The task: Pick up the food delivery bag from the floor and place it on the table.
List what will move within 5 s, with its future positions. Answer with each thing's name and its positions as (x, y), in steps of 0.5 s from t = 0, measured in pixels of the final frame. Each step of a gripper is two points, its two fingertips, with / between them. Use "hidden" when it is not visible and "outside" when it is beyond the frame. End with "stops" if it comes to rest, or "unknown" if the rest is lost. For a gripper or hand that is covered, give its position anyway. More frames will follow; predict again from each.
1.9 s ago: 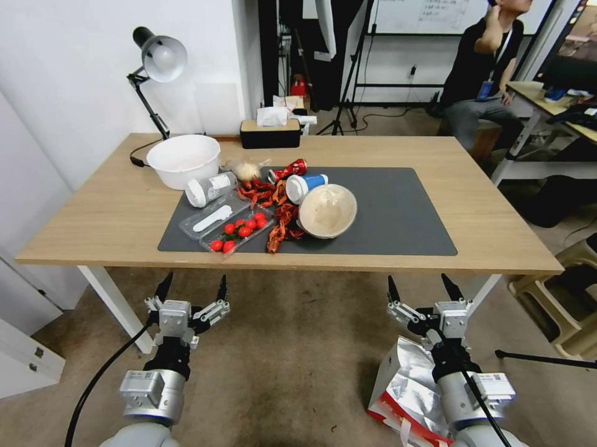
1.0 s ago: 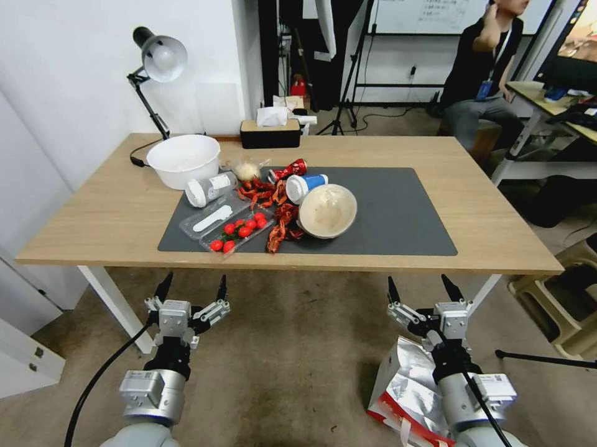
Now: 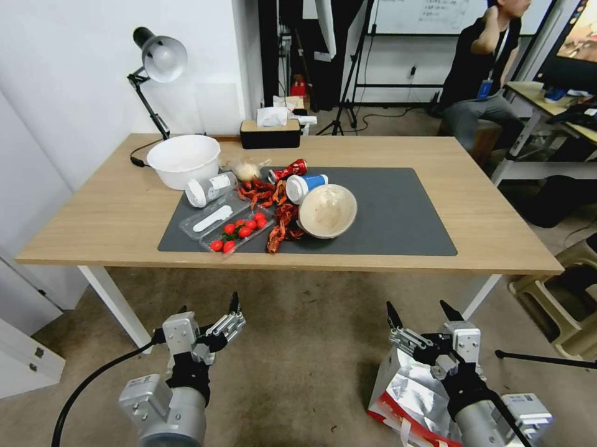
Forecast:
red and white food delivery bag: (429, 400) (429, 400) (431, 399) (434, 397) (436, 395) (439, 393) (442, 391) (444, 388) (447, 386) (449, 384) (452, 382)

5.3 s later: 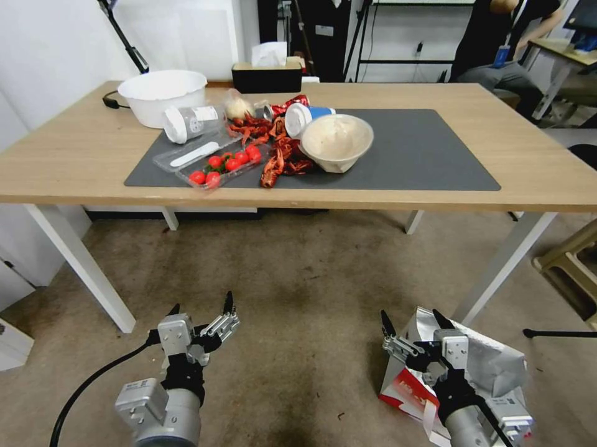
red and white food delivery bag: (453, 381) (458, 378) (461, 376) (464, 373) (468, 371) (471, 369) (475, 366) (479, 363) stops
robot's left gripper: (182, 305)/(232, 293) (182, 305)/(232, 293) (184, 306)/(234, 295) (185, 305)/(234, 294) (186, 306)/(235, 295) (185, 306)/(234, 294) (184, 305)/(233, 294) (184, 305)/(233, 294) (184, 304)/(233, 293) (187, 297)/(236, 289) (188, 292)/(237, 286)
robot's right gripper: (434, 310)/(384, 311) (434, 313)/(384, 314) (435, 313)/(385, 315) (434, 315)/(385, 315) (436, 316)/(386, 317) (436, 316)/(386, 317) (437, 315)/(387, 316) (436, 316)/(387, 317) (437, 316)/(388, 317) (443, 281)/(397, 296) (488, 249)/(459, 281)

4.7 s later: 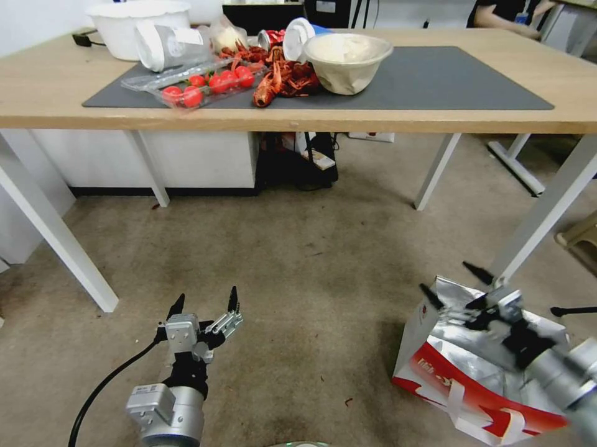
red and white food delivery bag: (481, 362) (481, 362) (481, 362) (481, 362) (481, 362) (481, 364) (481, 366) (482, 366) (473, 373) (451, 383) (428, 382)
robot's left gripper: (187, 295)/(236, 288) (195, 295)/(243, 289) (194, 296)/(242, 289) (191, 299)/(238, 291) (184, 299)/(231, 290) (182, 302)/(229, 291) (180, 301)/(227, 291) (179, 301)/(226, 290) (177, 299)/(224, 289) stops
robot's right gripper: (465, 262)/(425, 285) (506, 254)/(481, 287) (506, 253)/(482, 286) (499, 261)/(480, 294) (471, 269)/(456, 300) (450, 274)/(437, 304) (439, 290)/(432, 308) (438, 295)/(437, 298) (429, 293)/(429, 293) (410, 304)/(410, 304) (396, 293)/(396, 293)

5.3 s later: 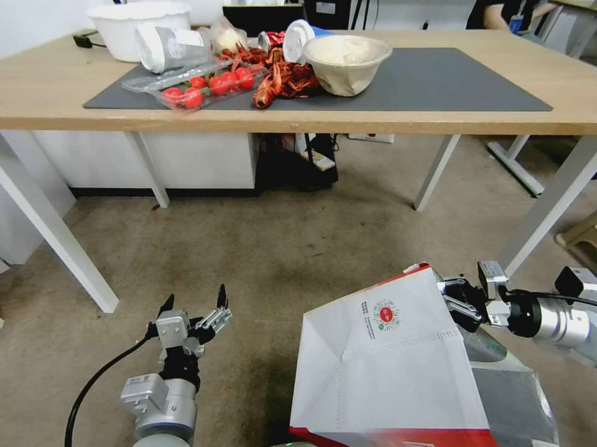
red and white food delivery bag: (414, 380) (412, 384) (409, 389) (405, 393) (404, 394) (404, 395) (403, 394) stops
robot's right gripper: (396, 290)/(396, 290) (395, 294)/(395, 294) (392, 300)/(392, 300) (390, 304)/(390, 304) (391, 304)/(391, 305) (390, 306)/(390, 306) (389, 306)/(389, 306) (389, 304)/(389, 305) stops

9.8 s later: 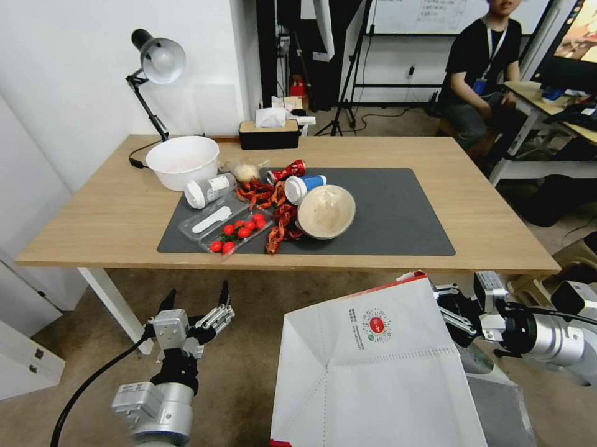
red and white food delivery bag: (397, 387) (408, 354) (454, 266) (474, 201) (486, 182) (481, 183) (478, 188) (478, 191) (475, 190) (469, 185) (451, 177)
robot's right gripper: (385, 301)/(385, 301) (395, 284)/(395, 284) (501, 133)/(501, 133) (555, 71)/(555, 71) (560, 85)/(560, 84) (566, 99)/(566, 99) (547, 118)/(547, 118) (538, 129)/(538, 129) (538, 130)/(537, 130) (534, 133)/(531, 131) (536, 132)/(513, 117)

